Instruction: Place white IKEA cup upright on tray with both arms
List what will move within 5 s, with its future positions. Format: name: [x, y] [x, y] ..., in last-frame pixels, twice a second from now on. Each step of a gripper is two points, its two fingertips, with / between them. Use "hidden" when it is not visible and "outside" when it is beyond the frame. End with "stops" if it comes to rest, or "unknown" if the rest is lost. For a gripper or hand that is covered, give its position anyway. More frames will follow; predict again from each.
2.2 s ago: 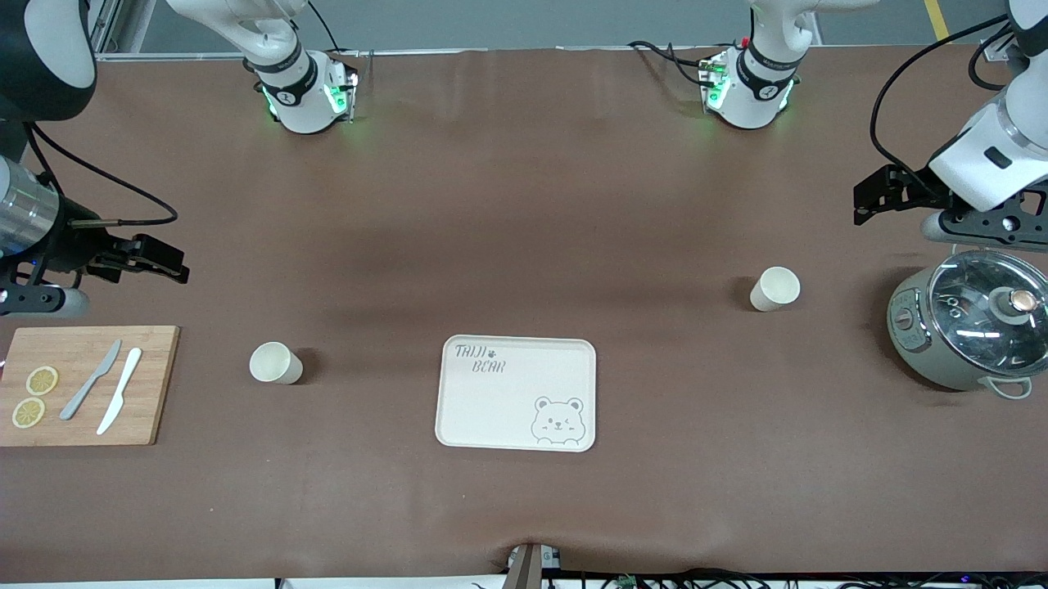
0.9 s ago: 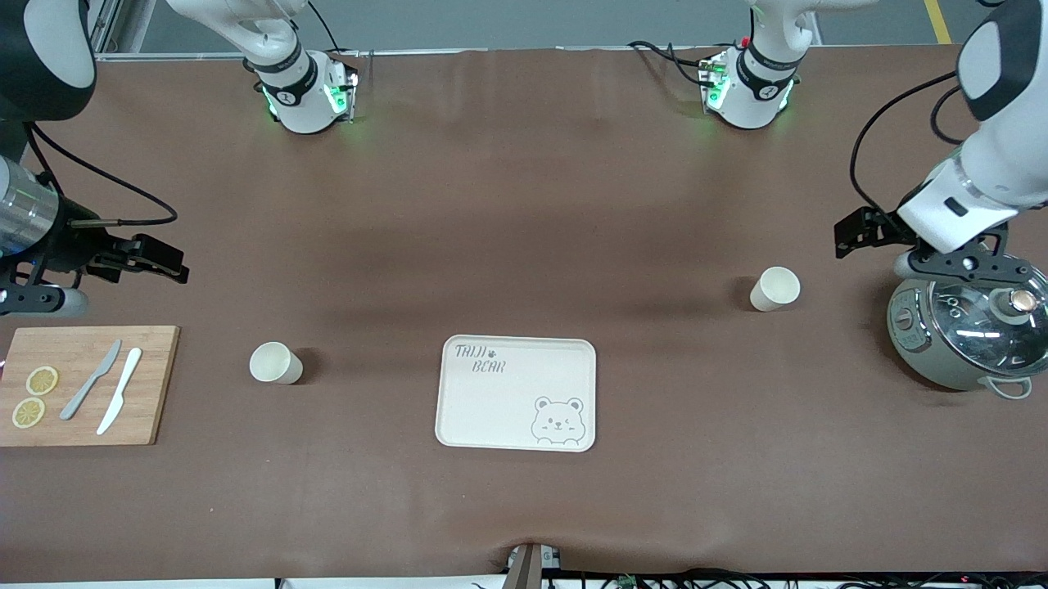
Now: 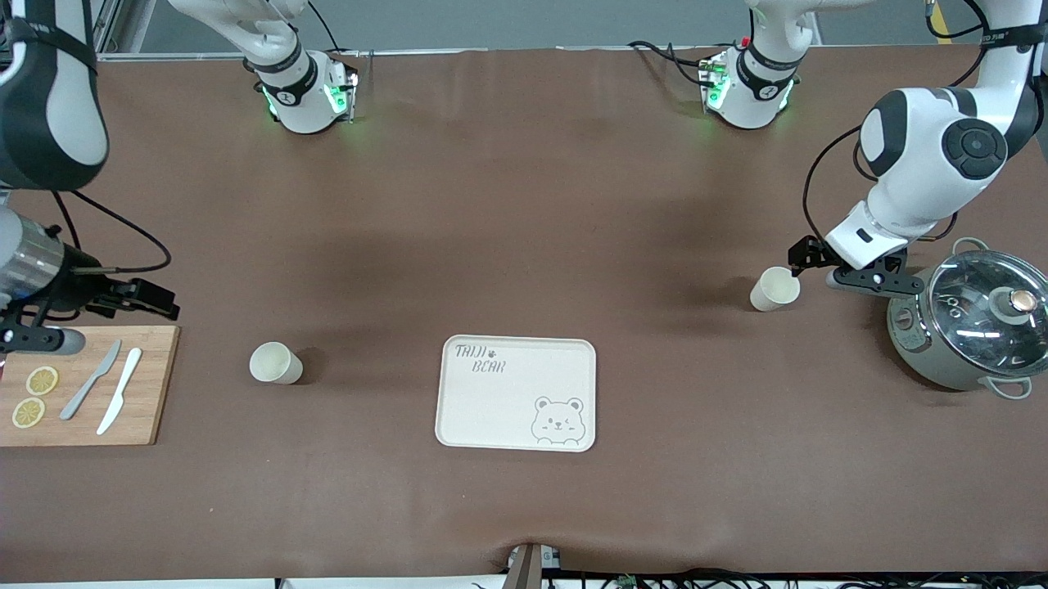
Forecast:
white cup: [775, 290] [775, 290] [776, 289] [777, 287] [778, 286] [783, 288] [785, 293] [762, 305] [715, 312] [660, 320] [608, 329]
robot's left gripper: [795, 274]/[845, 281] [789, 280]/[836, 288] [782, 288]/[826, 295] [778, 289]/[821, 296] [791, 290]/[815, 294] [802, 293]/[806, 294] [803, 297]/[805, 297] [783, 312]/[785, 312] [738, 314]/[741, 314] [672, 321]/[674, 321] [626, 328]/[628, 328]
robot's right gripper: [116, 311]/[174, 313] [134, 337]/[188, 339] [147, 358]/[199, 360] [179, 368]/[227, 370] [198, 368]/[244, 369] [210, 364]/[255, 365] [215, 365]/[259, 365] [221, 366]/[265, 367] [224, 368]/[267, 367] stops

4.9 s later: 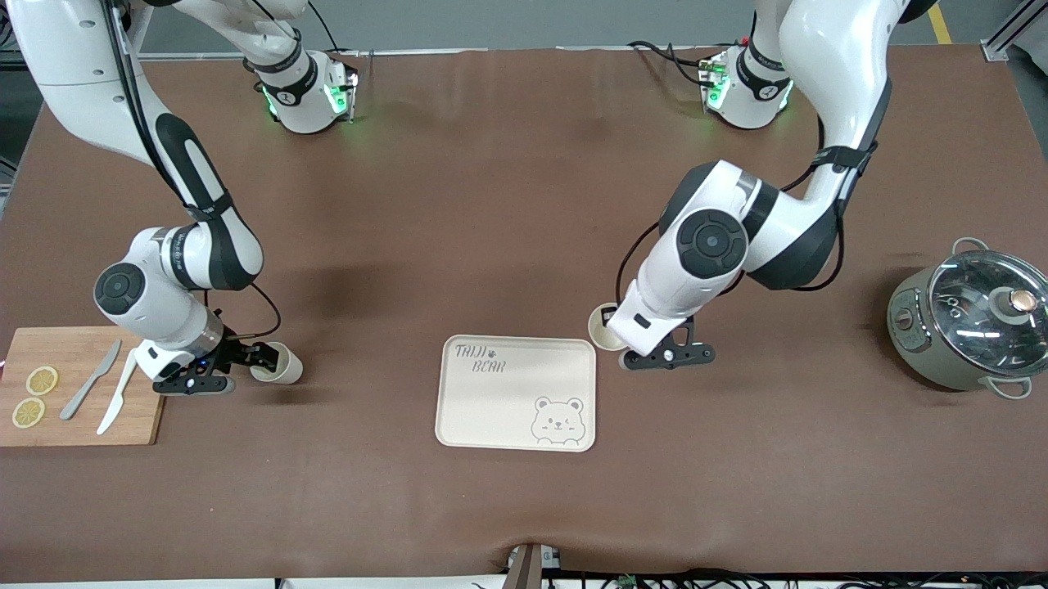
white cup: [275, 363] [274, 365] [272, 366] [271, 366] [269, 365] [291, 365] [337, 366] [383, 366] [419, 374] [441, 386] [463, 389]
white cup: [611, 327] [588, 342] [566, 356] [557, 367] [552, 376] stops
robot's left gripper: [628, 328]/[631, 328] [604, 339]/[607, 339] [579, 354]/[581, 354] [569, 373]/[571, 373] [565, 379]/[567, 379] [564, 380]/[567, 380] [565, 380]/[567, 380] [565, 382]/[569, 381] [555, 383]/[579, 379] stops
robot's right gripper: [229, 369]/[272, 368] [242, 371]/[266, 370] [250, 371]/[261, 370] [256, 371]/[258, 371] [258, 369]/[260, 369] [258, 368]/[260, 368] [308, 370]/[310, 371] [366, 362]/[368, 362] [413, 366]/[414, 367] [432, 380]/[433, 381] [453, 387]/[454, 387]

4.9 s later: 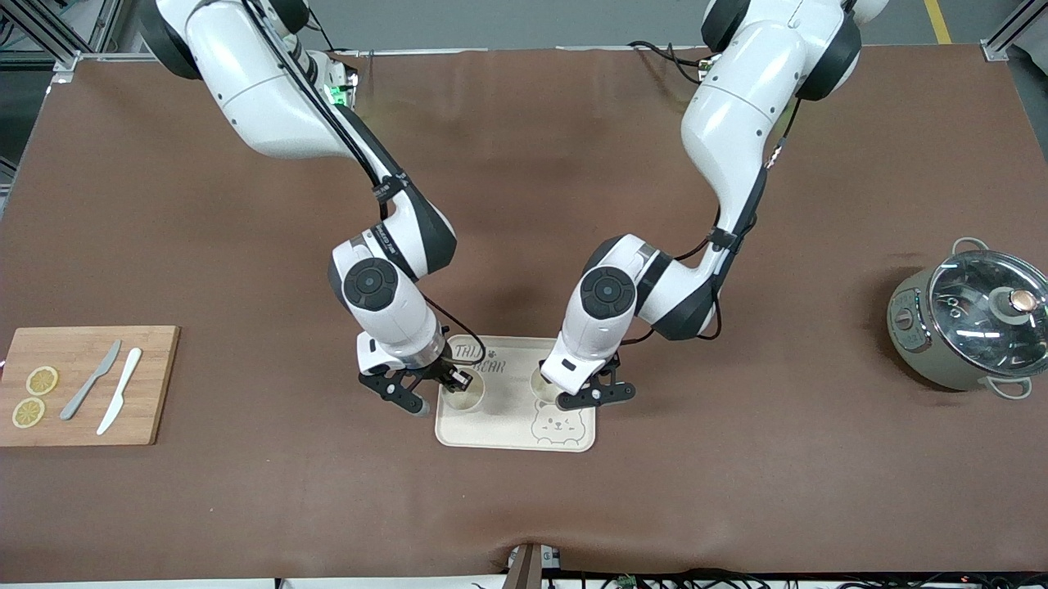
robot's left gripper: [559, 382]/[584, 378] [562, 378]/[588, 374] [569, 370]/[595, 366] [623, 380]/[654, 376] [715, 408]/[764, 406] [810, 420]/[868, 423] [850, 437]/[907, 444] [839, 439]/[891, 445] [809, 432]/[861, 436] [795, 392]/[848, 394] [822, 318]/[883, 320]
robot's right gripper: [452, 386]/[453, 387] [459, 385]/[461, 386] [465, 384]/[467, 385] [464, 385]/[467, 387] [447, 381]/[475, 396] [441, 381]/[479, 400] [423, 367]/[465, 388] [372, 337]/[421, 357] [285, 320]/[338, 337] [215, 325]/[270, 336] [175, 323]/[230, 331]

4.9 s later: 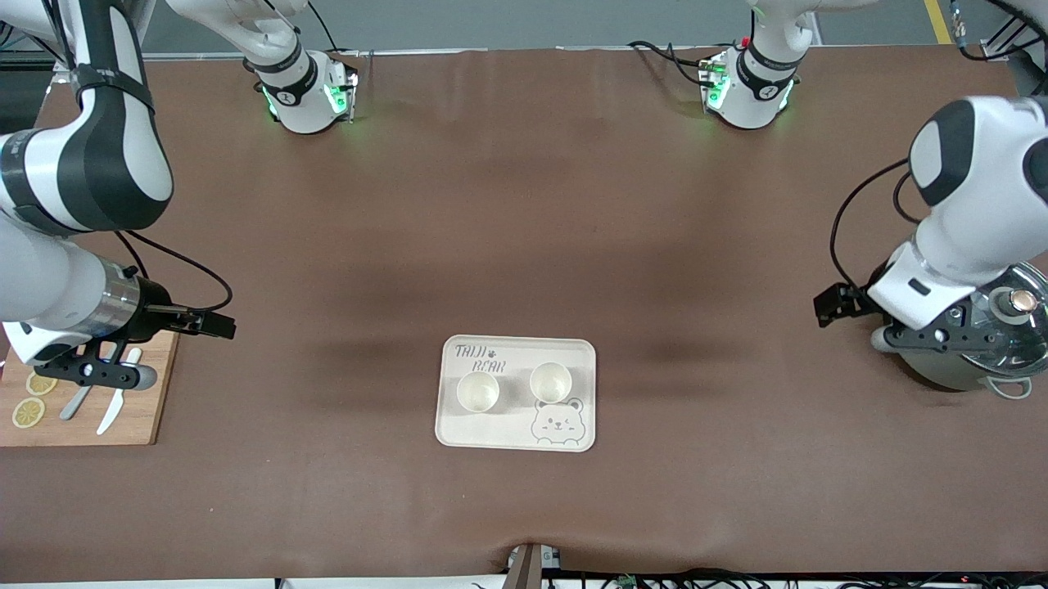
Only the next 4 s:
robot's left gripper: [822, 324]/[882, 326] [820, 282]/[884, 283] [837, 247]/[904, 247] [852, 218]/[921, 217] [889, 210]/[959, 211] [907, 219]/[982, 222] [899, 219]/[973, 224] [897, 219]/[972, 230] [892, 221]/[967, 233]
robot's right gripper: [176, 324]/[232, 332] [168, 310]/[224, 318] [153, 291]/[210, 300] [135, 290]/[191, 300] [97, 283]/[156, 291] [85, 277]/[145, 283] stops

